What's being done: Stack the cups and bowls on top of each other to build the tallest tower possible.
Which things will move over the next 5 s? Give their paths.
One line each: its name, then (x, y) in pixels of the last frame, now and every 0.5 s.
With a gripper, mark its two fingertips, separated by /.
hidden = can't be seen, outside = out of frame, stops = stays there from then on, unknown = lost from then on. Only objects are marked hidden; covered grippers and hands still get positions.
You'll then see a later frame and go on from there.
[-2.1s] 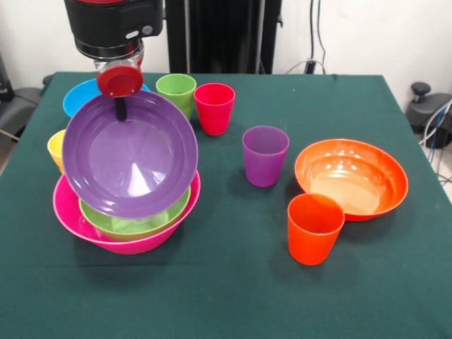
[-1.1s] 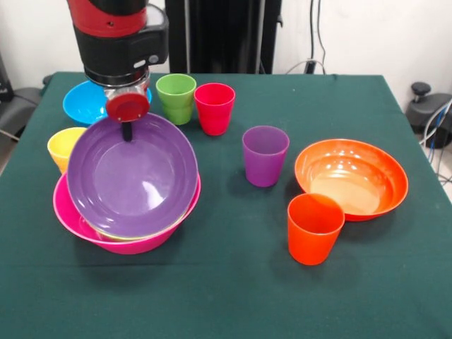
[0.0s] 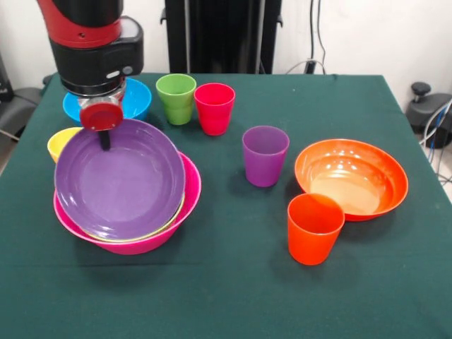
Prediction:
purple bowl: (120, 179) (107, 186) (103, 197) (103, 199) (102, 199) (97, 196) (97, 201) (100, 204) stops
green bowl: (129, 198) (118, 204) (114, 215) (114, 216) (113, 216) (108, 211) (108, 216) (110, 220) stops
large pink bowl: (127, 198) (121, 204) (118, 213) (118, 214) (116, 214) (111, 212) (111, 215) stops
gripper: (100, 153)/(100, 153) (78, 169)/(78, 169) (79, 176)/(79, 176) (80, 178)/(80, 178) (83, 187)/(82, 174) (87, 189)/(84, 172) (89, 189)/(86, 171) (102, 186)/(97, 169) (107, 174)/(102, 156) (103, 166)/(97, 148) (102, 162)/(96, 145)

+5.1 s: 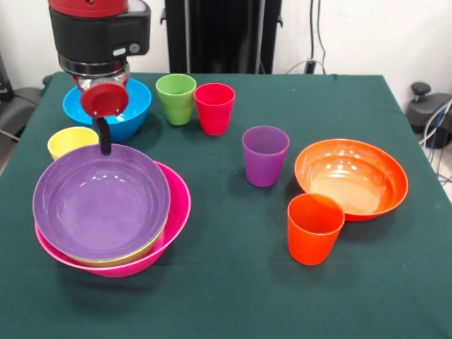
gripper: (101, 158)/(95, 141) (97, 138)/(91, 120) (99, 135)/(93, 117) (109, 128)/(102, 109) (98, 133)/(89, 112) (84, 168)/(75, 145) (97, 197)/(88, 174) (109, 202)/(100, 180) (106, 178)/(98, 157) (80, 181)/(75, 161) (77, 186)/(72, 167)

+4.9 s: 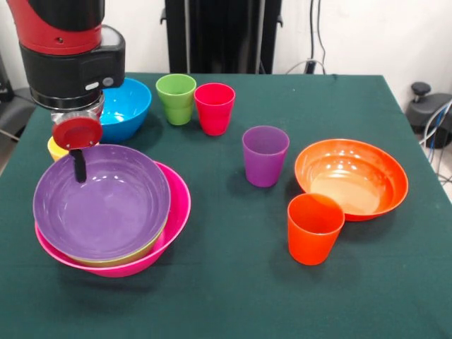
purple bowl: (102, 203) (105, 208) (104, 193) (105, 206) (103, 210) stops
gripper: (76, 186)/(71, 166) (83, 201)/(78, 182) (94, 211)/(89, 192) (95, 207)/(89, 187) (106, 166)/(99, 146) (96, 148)/(89, 128) (117, 154)/(107, 134) (165, 157)/(153, 139) (181, 152)/(168, 134) (189, 141)/(175, 122) (210, 135)/(194, 117)

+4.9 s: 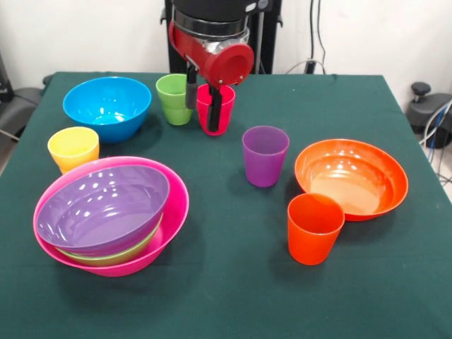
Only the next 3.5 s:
gripper: (208, 135)/(192, 117) (205, 135)/(190, 117) (173, 133)/(161, 115) (84, 114)/(81, 96) (46, 114)/(46, 96) (68, 124)/(64, 106) (104, 130)/(96, 114) (121, 118)/(112, 103)

